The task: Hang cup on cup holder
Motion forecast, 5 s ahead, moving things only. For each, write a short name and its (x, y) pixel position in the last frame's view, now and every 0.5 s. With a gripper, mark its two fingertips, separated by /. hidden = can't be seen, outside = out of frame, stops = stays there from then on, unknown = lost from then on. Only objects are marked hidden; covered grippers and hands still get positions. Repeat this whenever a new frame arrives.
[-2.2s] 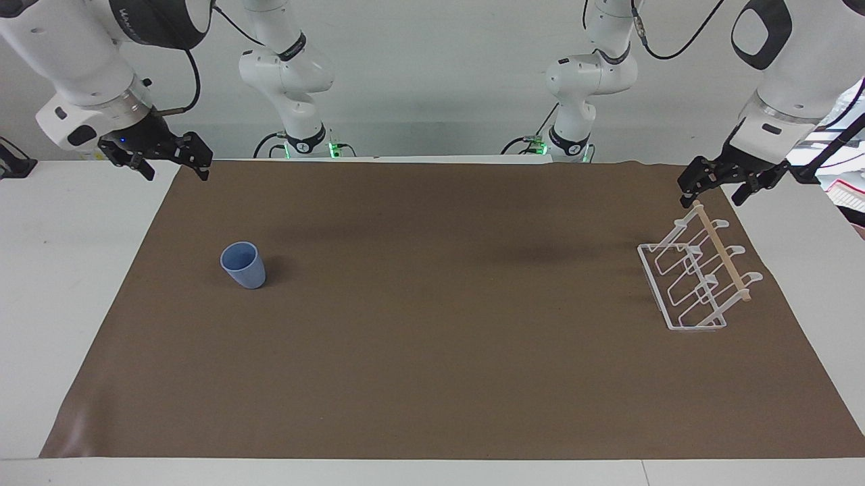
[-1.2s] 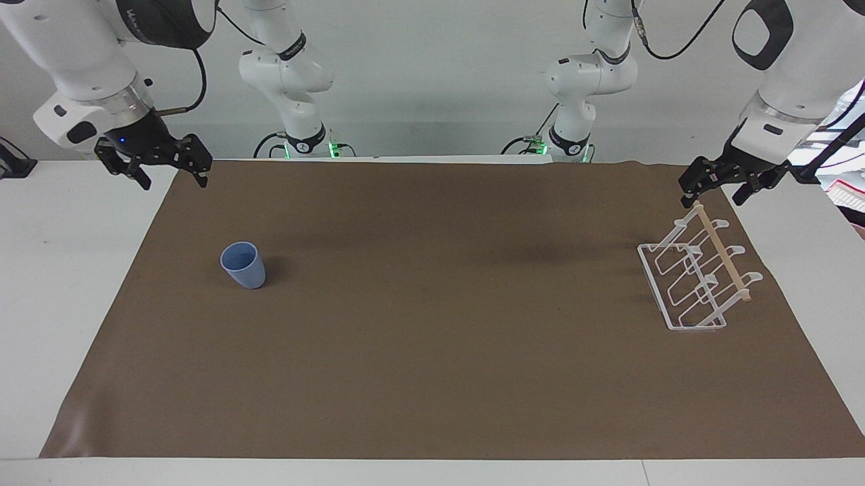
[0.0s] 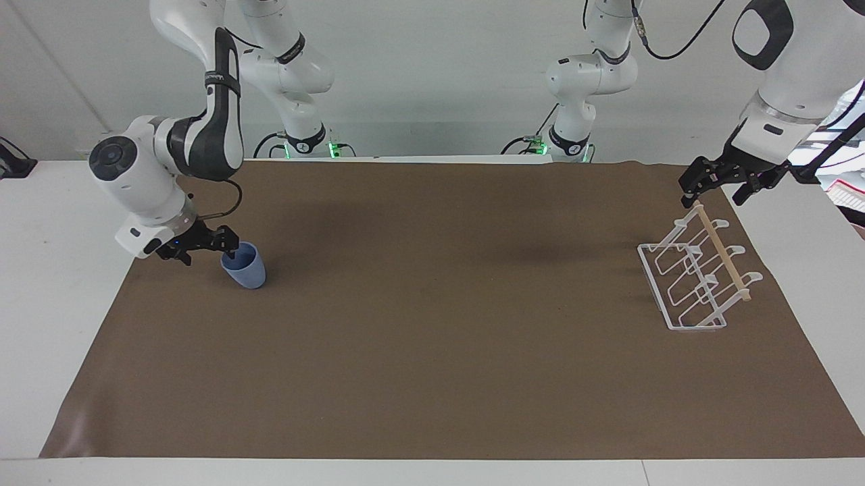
blue cup: (243, 265) (243, 265) (243, 265) (249, 259) (320, 236) (403, 206) (455, 192) (496, 186) (501, 185) (499, 184) (494, 183)
robot's left gripper: (689, 203)/(737, 200) (689, 203)/(737, 200) (689, 203)/(737, 200) (686, 200)/(734, 197) (666, 202)/(706, 190) (586, 213)/(600, 187) (532, 200)/(529, 167) (509, 187)/(501, 149) (501, 199)/(494, 161) (494, 209)/(490, 179) (490, 209)/(487, 181)
robot's right gripper: (191, 262)/(231, 255) (201, 267)/(237, 261) (216, 267)/(229, 265) (229, 263)/(232, 263) (299, 243)/(301, 242) (389, 215)/(391, 214) (439, 197)/(441, 196) (479, 193)/(481, 191) stops

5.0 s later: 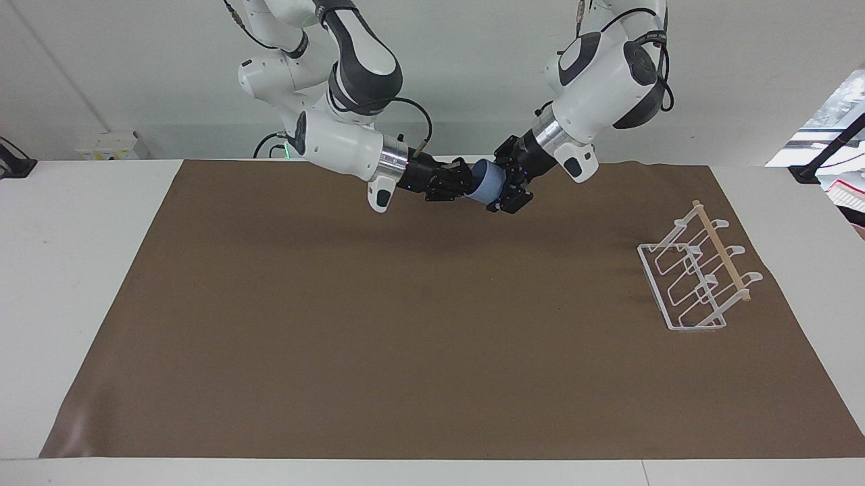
blue cup: (495, 184) (504, 189) (544, 204) (610, 234) (682, 268) (709, 266) (720, 254) (726, 258) (725, 264) (715, 277) (693, 291)
robot's left gripper: (490, 209)/(487, 181) (492, 210)/(489, 182) (560, 233)/(561, 208) (623, 256)/(637, 231) (685, 291)/(693, 259) (718, 288)/(716, 254) (732, 275)/(724, 241) (741, 278)/(730, 245) (740, 284)/(729, 251) (735, 294)/(724, 258) (724, 299)/(714, 261)
robot's right gripper: (479, 194)/(483, 191) (464, 202)/(483, 186) (357, 230)/(387, 211) (264, 235)/(307, 225) (176, 181)/(229, 180) (170, 178)/(222, 177) (174, 175)/(225, 174) (167, 172)/(218, 172) (169, 173)/(219, 172) (170, 173)/(221, 172) (177, 173)/(227, 171)

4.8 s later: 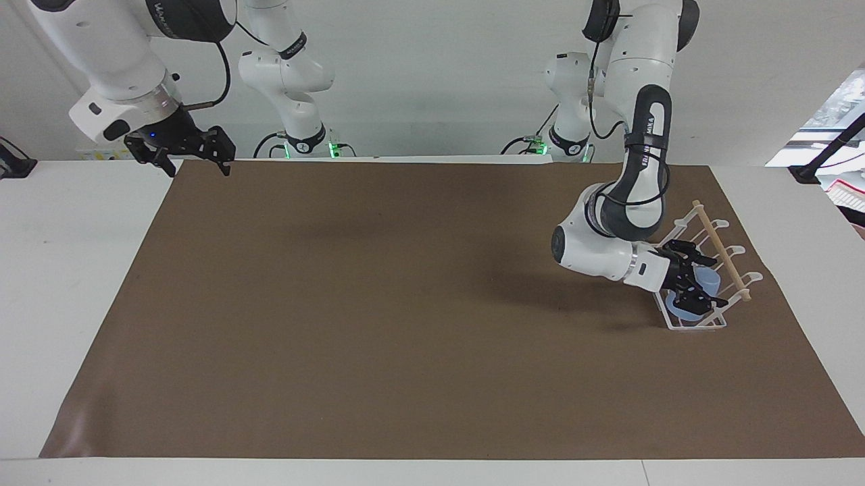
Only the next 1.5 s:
robot's left gripper: (727, 301)/(717, 263) (727, 291)/(719, 250) (724, 289)/(743, 250) (692, 239)/(728, 216)

